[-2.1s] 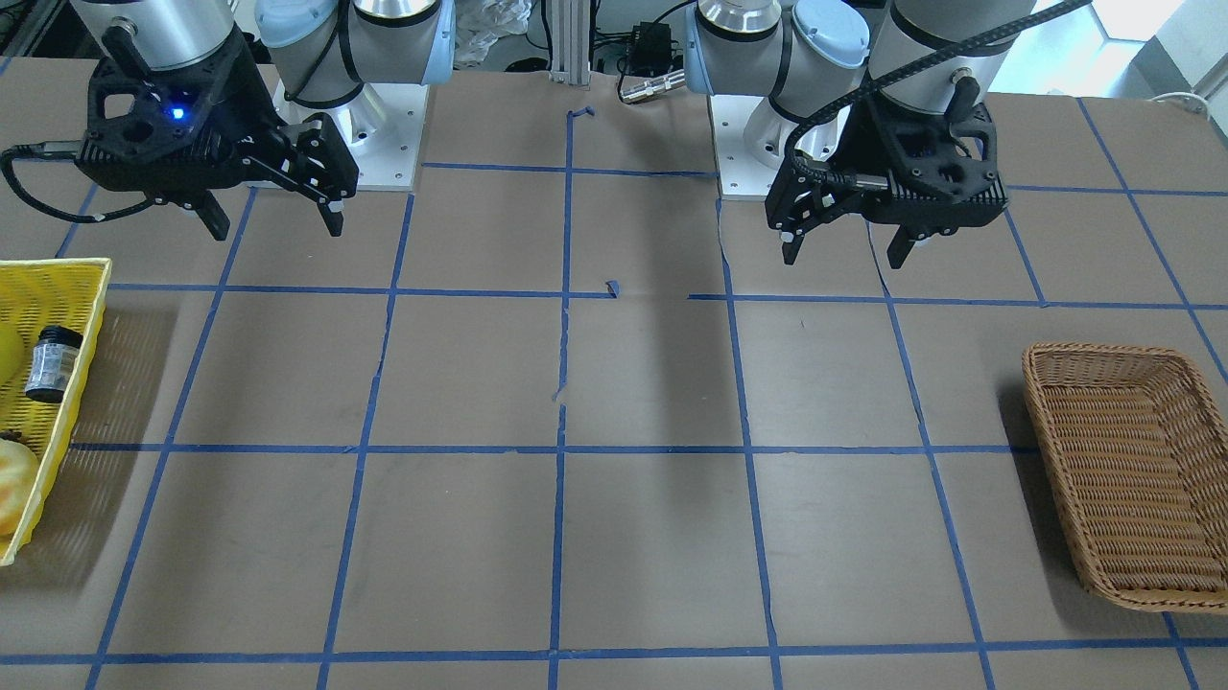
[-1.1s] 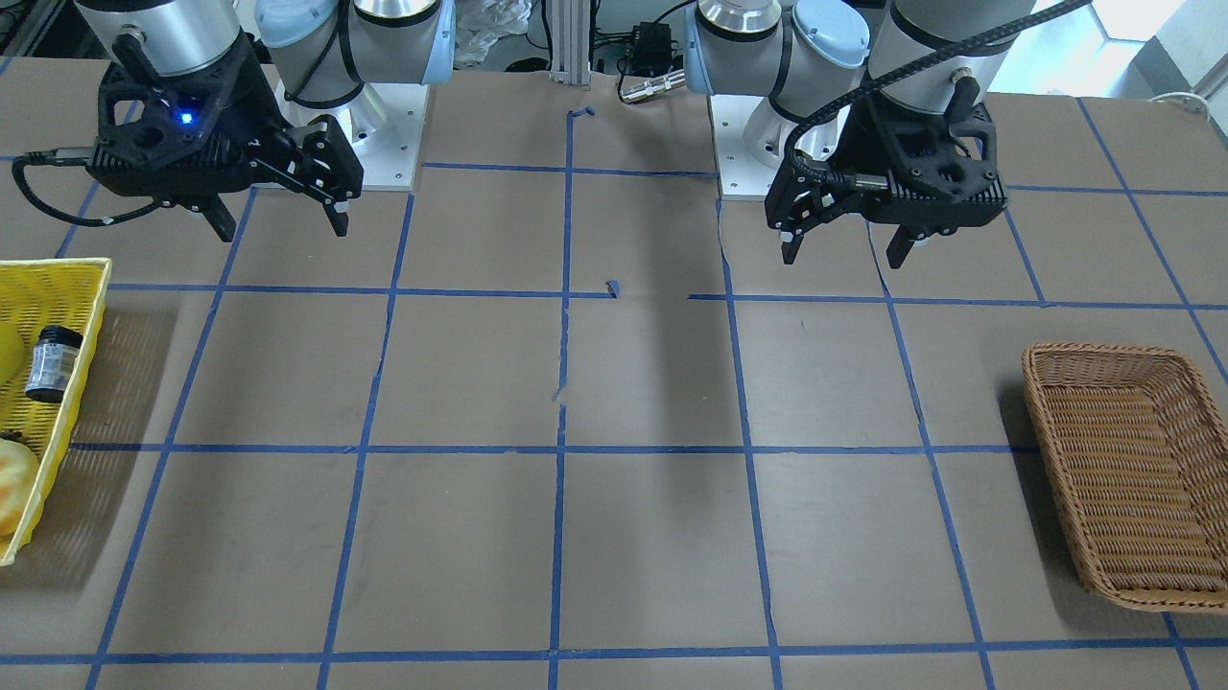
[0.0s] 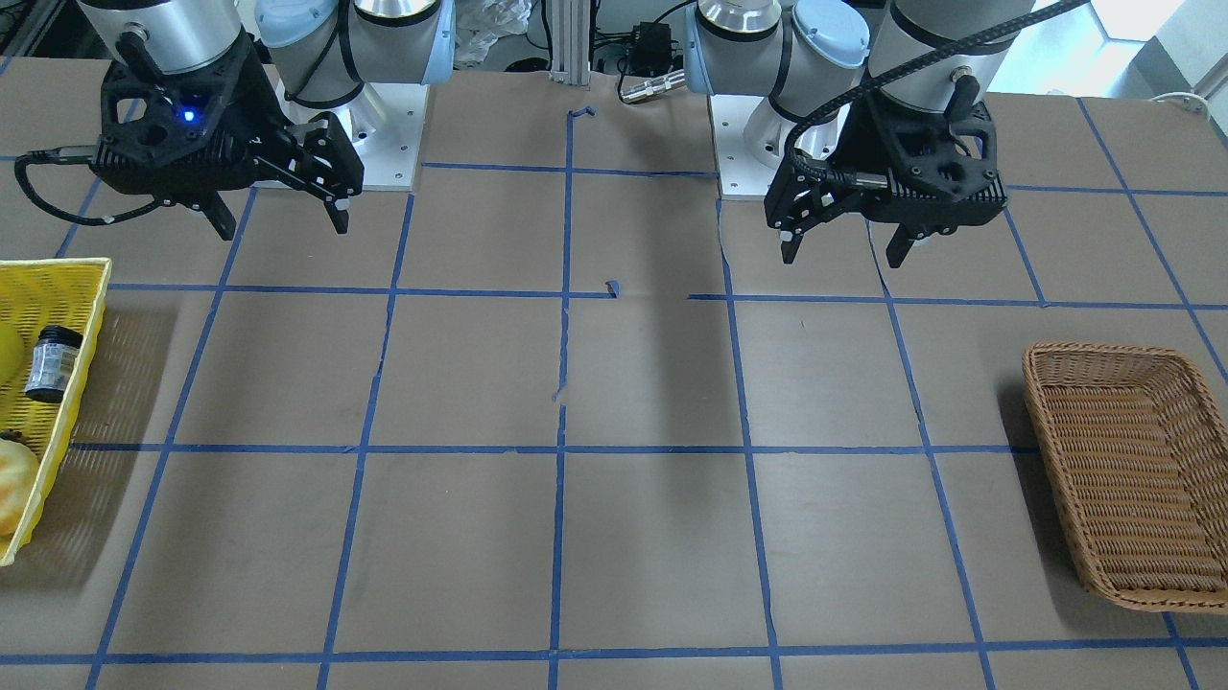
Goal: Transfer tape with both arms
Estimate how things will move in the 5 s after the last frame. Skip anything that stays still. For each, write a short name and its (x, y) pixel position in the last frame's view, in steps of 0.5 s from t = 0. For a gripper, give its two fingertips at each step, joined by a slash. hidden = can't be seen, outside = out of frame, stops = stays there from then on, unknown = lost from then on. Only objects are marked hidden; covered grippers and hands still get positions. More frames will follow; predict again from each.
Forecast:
yellow tape roll: (2, 353) (2, 353) (2, 353) (2, 353) (2, 353) (2, 353) (2, 353) (2, 353) (98, 377) (213, 405) (328, 432)
robot's right gripper: (341, 227)/(237, 233) (339, 235)/(235, 240) (200, 280)/(97, 283) outside outside (20, 350)/outside (19, 343)/outside (9, 350)/outside outside (95, 363)/(75, 359) (386, 435)/(369, 429)

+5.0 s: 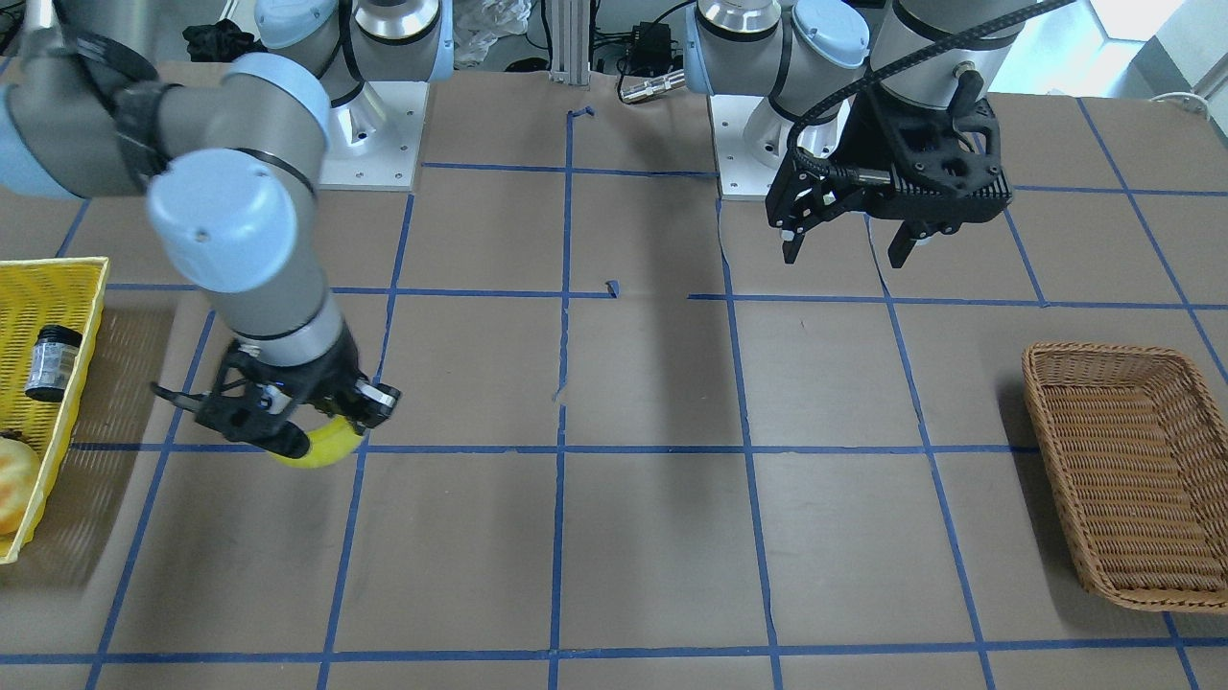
yellow tape roll: (317, 431) (439, 441) (553, 450) (554, 449) (555, 448) (555, 448) (555, 448) (555, 448) (555, 449) (606, 460) (673, 468)
robot's left gripper: (896, 261)/(798, 257) (896, 260)/(798, 257) (896, 260)/(798, 257) (897, 260)/(799, 256) (878, 263)/(780, 258) (809, 297)/(714, 289) (697, 398)/(612, 390) (641, 439)/(566, 431) (612, 463)/(558, 456) (599, 465)/(582, 464) (734, 479)/(716, 478)
robot's right gripper: (365, 428)/(348, 422) (529, 471)/(514, 463) (593, 463)/(578, 455) (613, 464)/(579, 444) (581, 448)/(525, 426) (403, 351)/(321, 327) (340, 284)/(248, 263) (335, 280)/(242, 259) (337, 265)/(243, 246) (332, 254)/(236, 236) (330, 247)/(231, 232)

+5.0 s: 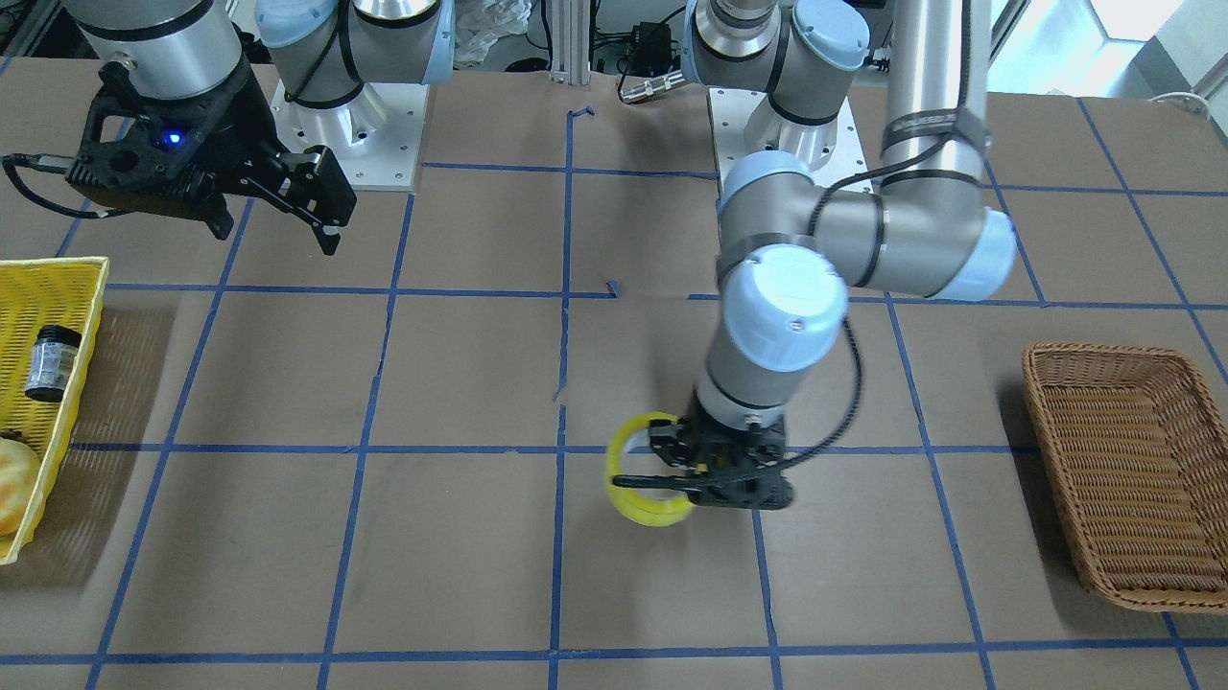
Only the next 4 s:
yellow tape roll: (652, 470) (878, 452) (1091, 436) (1133, 452) (1136, 459) (1123, 462) stops
robot's left gripper: (712, 477)/(694, 475) (975, 490)/(956, 488) (1150, 456)/(1131, 451) (1211, 466)/(1193, 461) (1180, 481)/(1162, 474) (1192, 469)/(1144, 452) (1048, 366)/(997, 356) (905, 269)/(837, 268) (903, 251)/(806, 250)
robot's right gripper: (330, 247)/(232, 233) (339, 240)/(240, 231) stops

